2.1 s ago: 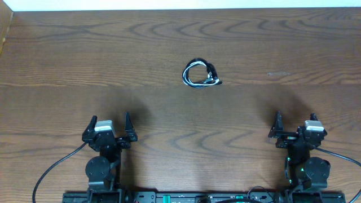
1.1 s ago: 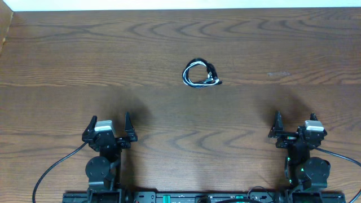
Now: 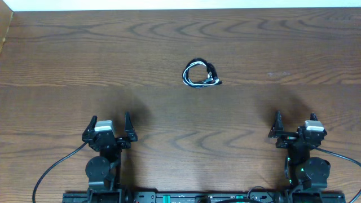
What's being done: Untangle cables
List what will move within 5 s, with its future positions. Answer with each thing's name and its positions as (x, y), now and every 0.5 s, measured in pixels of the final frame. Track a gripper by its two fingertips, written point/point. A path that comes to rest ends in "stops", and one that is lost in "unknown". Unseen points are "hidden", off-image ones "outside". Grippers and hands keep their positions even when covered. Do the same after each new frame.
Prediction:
robot's left gripper: (97, 116)/(127, 114) (96, 116)/(127, 114) (97, 117)/(126, 114) (97, 111)/(129, 112) (110, 94)/(141, 98) (134, 85)/(163, 92) (150, 79)/(176, 83) (177, 71)/(202, 77) (185, 73)/(206, 79) (184, 67)/(204, 70) (180, 70)/(200, 72)
robot's right gripper: (277, 112)/(309, 115) (281, 112)/(315, 115) (279, 113)/(312, 115) (282, 115)/(319, 114) (289, 103)/(332, 98) (262, 74)/(292, 68) (257, 77)/(285, 73) (257, 79)/(285, 74) (257, 76)/(285, 70) (255, 79)/(282, 74) (251, 84)/(276, 79)

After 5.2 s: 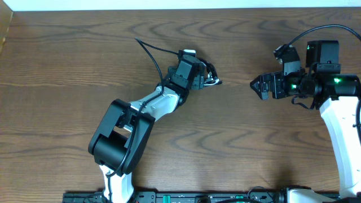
black cable: (201, 72) (204, 72) (208, 73) (212, 73) (210, 73) (209, 73) (213, 72) (225, 69) (235, 66) (236, 64) (236, 63)
white cable: (200, 74) (203, 74) (207, 74) (211, 74) (210, 74) (209, 74) (213, 73) (225, 69) (234, 66) stops
robot's left gripper: (179, 70)/(199, 72) (185, 76)/(200, 78) (194, 78)/(196, 78) (187, 78)/(204, 79) (201, 79)/(202, 79) (198, 72)/(199, 72) (209, 72)/(210, 72) (225, 58)/(226, 58) (228, 59)/(229, 59) (229, 60)/(229, 60) (232, 55)/(232, 55)
robot's right gripper: (251, 84)/(276, 79) (251, 85)/(276, 80) (251, 85)/(276, 80) (251, 87)/(276, 82) (251, 88)/(276, 83) (251, 89)/(277, 85) (247, 88)/(270, 83) (246, 85)/(269, 80) (240, 77)/(262, 74) (236, 64)/(258, 62) (229, 61)/(240, 58)

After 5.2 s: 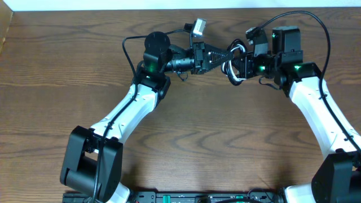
black cable: (236, 62) (238, 68) (235, 75) (229, 79) (222, 83) (198, 90) (194, 92) (199, 92) (201, 92) stops
white cable: (235, 63) (236, 70) (236, 76) (236, 77) (236, 77) (205, 87) (195, 91) (198, 90) (200, 90) (202, 90) (203, 88)
robot's left gripper: (232, 56)/(232, 55) (227, 66)/(228, 66) (210, 85)/(210, 85) (190, 92)/(191, 91) (162, 96)/(162, 96) (150, 98)/(151, 98) (160, 97)/(161, 97) (182, 96)/(183, 96) (183, 96)/(184, 96) (175, 87)/(182, 86) (182, 85)/(190, 84)
robot's right gripper: (233, 61)/(234, 61) (242, 68)/(243, 67) (244, 71)/(245, 71) (249, 70)/(250, 70) (250, 72)/(251, 72) (256, 75)/(256, 75) (248, 73)/(258, 74) (229, 79)/(238, 77) (226, 79)/(239, 76) (221, 87)/(235, 84) (223, 86)/(237, 83)

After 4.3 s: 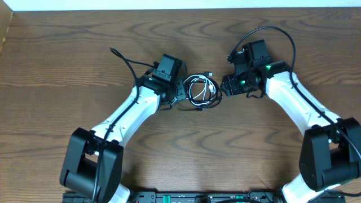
black cable: (201, 92) (202, 91) (203, 91) (203, 91) (203, 92) (202, 92) (198, 93) (193, 94) (188, 93) (185, 89) (184, 91)
white cable: (201, 90) (203, 89) (204, 87) (204, 86) (202, 87) (199, 87) (195, 89) (191, 91) (187, 92) (184, 89) (180, 89)
robot's left gripper: (174, 94)/(179, 93) (178, 85)/(186, 83) (188, 88)/(190, 87) (192, 86)/(193, 86) (196, 72)/(197, 71) (196, 70)/(197, 70) (192, 63)/(193, 62) (189, 63)/(190, 63) (185, 60)/(186, 60) (179, 62)/(180, 62) (171, 61)/(172, 61)
robot's right gripper: (221, 87)/(235, 85) (221, 86)/(236, 84) (223, 86)/(238, 83) (223, 87)/(239, 84) (212, 86)/(227, 83) (206, 87)/(222, 84) (201, 93)/(220, 89) (193, 99)/(210, 93) (186, 86)/(205, 77) (196, 83)/(196, 83) (211, 85)/(219, 83)

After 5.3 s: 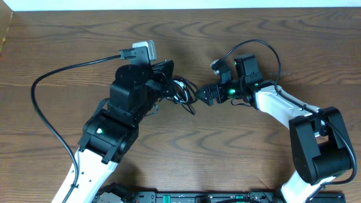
black cable: (182, 94) (181, 94) (179, 95) (180, 95) (178, 98) (178, 98) (179, 98) (181, 97) (183, 97) (208, 93) (226, 91)
white cable: (179, 92) (177, 93) (177, 94) (174, 97) (167, 104) (165, 106) (166, 106) (167, 105) (168, 105) (191, 103) (209, 96)
robot's left gripper: (171, 62)/(172, 62) (173, 60)/(174, 59) (174, 60)/(175, 60) (171, 69)/(172, 68) (152, 81)/(160, 80) (148, 84)/(157, 83) (145, 84)/(153, 83) (129, 84)/(137, 82) (127, 84)/(135, 81) (135, 87)/(143, 85) (161, 87)/(168, 86)
robot's right gripper: (194, 95)/(208, 88) (186, 108)/(201, 99) (178, 108)/(197, 100) (199, 102)/(199, 102) (191, 103)/(202, 98) (187, 101)/(201, 94) (190, 102)/(204, 93) (180, 97)/(193, 87) (197, 88)/(197, 87) (225, 85)/(225, 85) (234, 69)/(234, 69)

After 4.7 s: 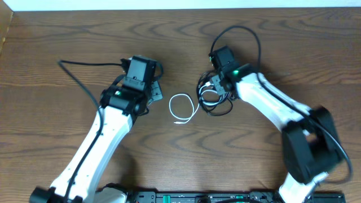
black cable: (215, 93) (234, 89) (230, 85) (226, 83) (224, 83) (223, 88) (225, 90) (224, 90) (221, 85) (211, 80) (206, 80)
white cable: (198, 102) (216, 91) (215, 90) (213, 89) (213, 89) (213, 90) (215, 92) (215, 92) (208, 91) (198, 89) (193, 88)
robot's left gripper: (145, 88)/(152, 86) (172, 87)/(182, 85) (185, 88)/(195, 88) (200, 88)/(208, 89) (212, 89)/(219, 91) (207, 85)/(215, 87) (212, 86)/(218, 88) (212, 89)/(213, 89) (212, 85)/(212, 85) (201, 74)/(202, 74) (196, 74)/(196, 75)
robot's right gripper: (228, 79)/(228, 79) (235, 69)/(235, 69) (233, 65)/(233, 65) (228, 63)/(228, 63) (225, 64)/(225, 64) (226, 65)/(226, 65) (224, 66)/(224, 66) (238, 69)/(238, 69) (261, 72)/(261, 72) (240, 76)/(259, 75) (231, 67)/(256, 64)

